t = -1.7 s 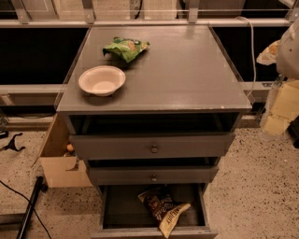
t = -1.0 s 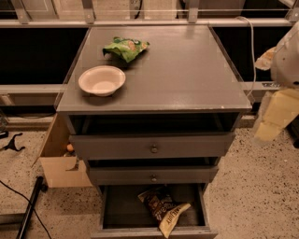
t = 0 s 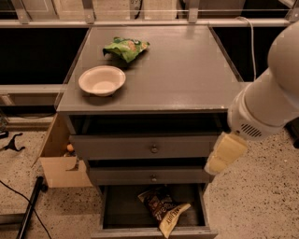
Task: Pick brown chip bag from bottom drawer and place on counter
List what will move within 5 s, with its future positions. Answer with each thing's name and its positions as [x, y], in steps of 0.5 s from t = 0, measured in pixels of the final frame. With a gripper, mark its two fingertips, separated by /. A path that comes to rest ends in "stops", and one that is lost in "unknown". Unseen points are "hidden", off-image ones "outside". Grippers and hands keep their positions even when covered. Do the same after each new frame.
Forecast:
robot gripper with yellow fingers: [209, 173]/[231, 111] [204, 190]/[228, 134] [203, 196]/[227, 143] [201, 208]/[223, 158] [199, 218]/[221, 172] [196, 224]/[223, 176] [196, 227]/[223, 178] [194, 227]/[221, 178] [190, 226]/[214, 179] [184, 226]/[207, 184] [183, 227]/[204, 189]

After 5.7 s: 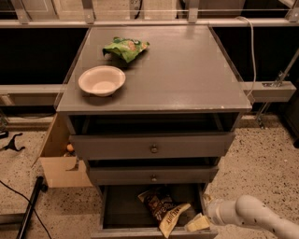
robot gripper with yellow fingers: [186, 229]/[205, 195] [184, 230]/[201, 197] [180, 233]/[196, 198] [176, 235]/[191, 199] [171, 234]/[188, 198] [171, 234]/[187, 198] [169, 232]/[186, 196] [168, 230]/[184, 195] [167, 228]/[182, 194] [166, 225]/[180, 195] [167, 218]/[176, 200]

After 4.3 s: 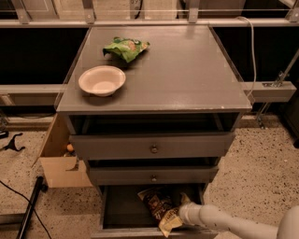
brown chip bag: [162, 209] [162, 206] [162, 203] [162, 203] [162, 203] [162, 206] [163, 208] [164, 211] [163, 214] [163, 215] [164, 211]
robot gripper with yellow fingers: [166, 227]/[181, 193] [167, 220]/[177, 199] [168, 213]/[173, 204] [168, 211]/[171, 206] [168, 211]/[171, 207] [169, 213]/[171, 208] [171, 213]/[172, 209] [173, 214]/[174, 210] [174, 216]/[174, 211] [175, 216]/[174, 211] [176, 213]/[176, 208]

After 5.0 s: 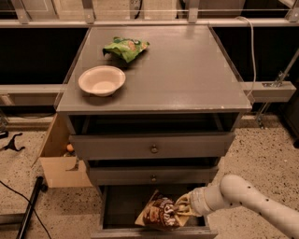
brown chip bag: [164, 211] [164, 207] [165, 204] [165, 193] [164, 187] [164, 182] [167, 172] [171, 157] [174, 144] [179, 130] [192, 101]
robot gripper with yellow fingers: [176, 213]/[176, 208] [178, 209]/[177, 203] [179, 204]/[178, 199] [180, 195]/[178, 188] [179, 187]/[177, 180] [179, 179]/[176, 172] [183, 167]/[180, 159] [189, 149]/[185, 140] [193, 133]/[190, 123] [199, 116]/[196, 105] [213, 84]/[209, 74]

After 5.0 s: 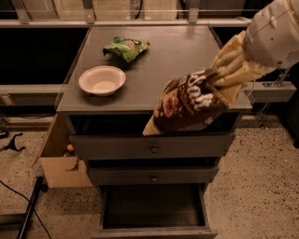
brown chip bag: [192, 101] [190, 88] [189, 74] [178, 74] [166, 74] [166, 76] [164, 79] [164, 81] [164, 81] [164, 82] [164, 87]
robot gripper with yellow fingers: [213, 84]/[209, 74] [210, 70]/[206, 60] [207, 55]/[203, 45] [197, 59]/[194, 49] [187, 62]/[185, 54] [187, 67]/[186, 59] [187, 73]/[187, 65] [188, 76]/[188, 68] [187, 77]/[188, 69] [186, 83]/[191, 63] [182, 102]/[200, 48]

